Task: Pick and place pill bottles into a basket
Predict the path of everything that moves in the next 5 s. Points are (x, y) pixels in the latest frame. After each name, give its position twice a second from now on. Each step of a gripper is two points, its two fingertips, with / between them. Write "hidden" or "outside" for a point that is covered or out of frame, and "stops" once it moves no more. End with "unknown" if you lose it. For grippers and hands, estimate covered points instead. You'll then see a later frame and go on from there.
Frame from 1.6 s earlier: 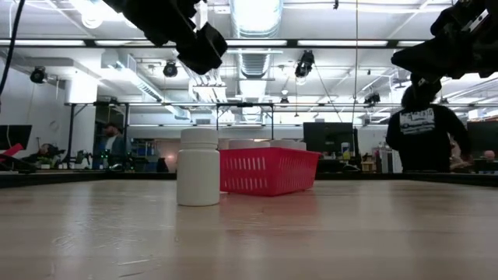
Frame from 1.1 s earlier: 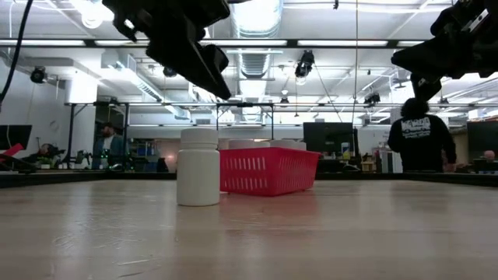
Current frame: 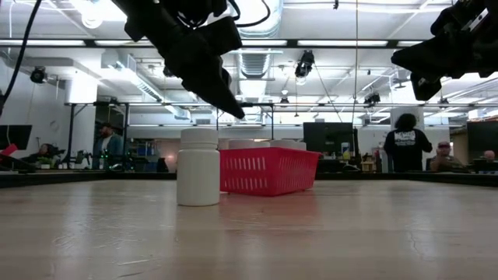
white pill bottle: (242, 166) (242, 166) (242, 166) (242, 166) (242, 166) (242, 166) (242, 165) (243, 163) (245, 159) (250, 149) (253, 143)
robot's left gripper: (242, 116)/(238, 112) (244, 128)/(240, 125) (244, 129)/(240, 125) (242, 134)/(237, 130) (243, 143)/(238, 140) (242, 151)/(237, 150) (249, 150)/(245, 148) (247, 150)/(243, 148) (250, 146)/(245, 143) (256, 137)/(252, 132) (258, 133)/(252, 128)

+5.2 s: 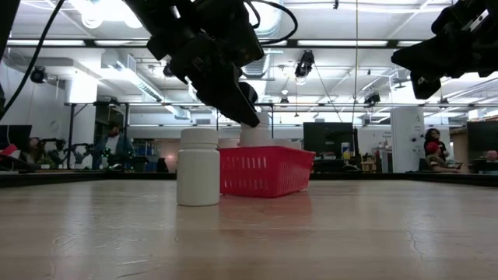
white pill bottle: (254, 141) (261, 145) (264, 150) (261, 158) (256, 163) stops
robot's left gripper: (262, 129)/(256, 124) (267, 127)/(261, 122) (271, 135)/(265, 129) (272, 136)/(263, 128) (272, 136)/(263, 128) (273, 133)/(264, 124) (268, 109)/(261, 102) (239, 114)/(238, 114) (229, 135)/(229, 135) (229, 153)/(228, 153) (232, 156)/(231, 155)

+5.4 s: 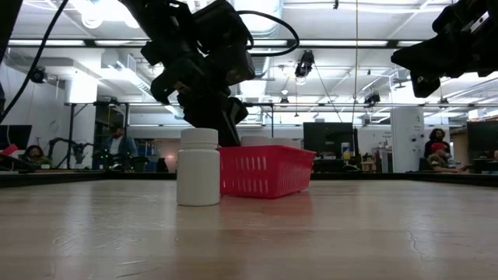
white pill bottle: (254, 165) (258, 165) (262, 164) stops
robot's left gripper: (237, 152)/(237, 152) (244, 147)/(243, 147) (247, 144)/(246, 144) (250, 141)/(249, 141) (245, 145)/(244, 145) (219, 91)/(218, 90) (208, 48)/(194, 28) (183, 64)/(144, 29) (190, 119)/(155, 104) (217, 118)/(185, 102) (218, 152)/(185, 142)

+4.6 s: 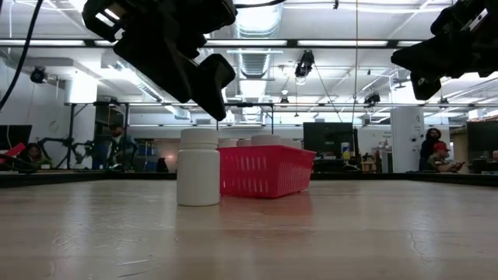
white pill bottle: (198, 167) (198, 167) (198, 167) (210, 121) (227, 98) (231, 112) (232, 117) (232, 132) (234, 137) (234, 151) (234, 166)
robot's left gripper: (220, 116)/(188, 100) (219, 157)/(186, 147) (220, 155)/(194, 146) (211, 137)/(195, 128) (243, 81)/(232, 75) (243, 101)/(235, 98) (242, 105)/(233, 101) (244, 119)/(235, 116) (246, 126)/(237, 123) (246, 134)/(237, 131) (250, 135)/(234, 129)

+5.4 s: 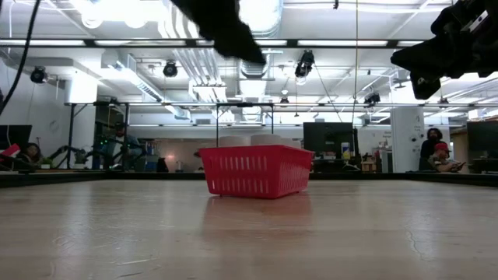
robot's left gripper: (263, 65)/(258, 55) (234, 16)/(234, 15) (181, 32)/(181, 32) (146, 54)/(146, 54) (135, 82)/(135, 82) (135, 82)/(135, 82) (135, 83)/(135, 83) (135, 87)/(135, 87) stops
robot's right gripper: (393, 58)/(392, 60) (398, 52)/(396, 53) (397, 54)/(396, 55) (394, 57)/(393, 58) (396, 74)/(395, 74) (397, 79)/(396, 80) (392, 76)/(391, 77) stops

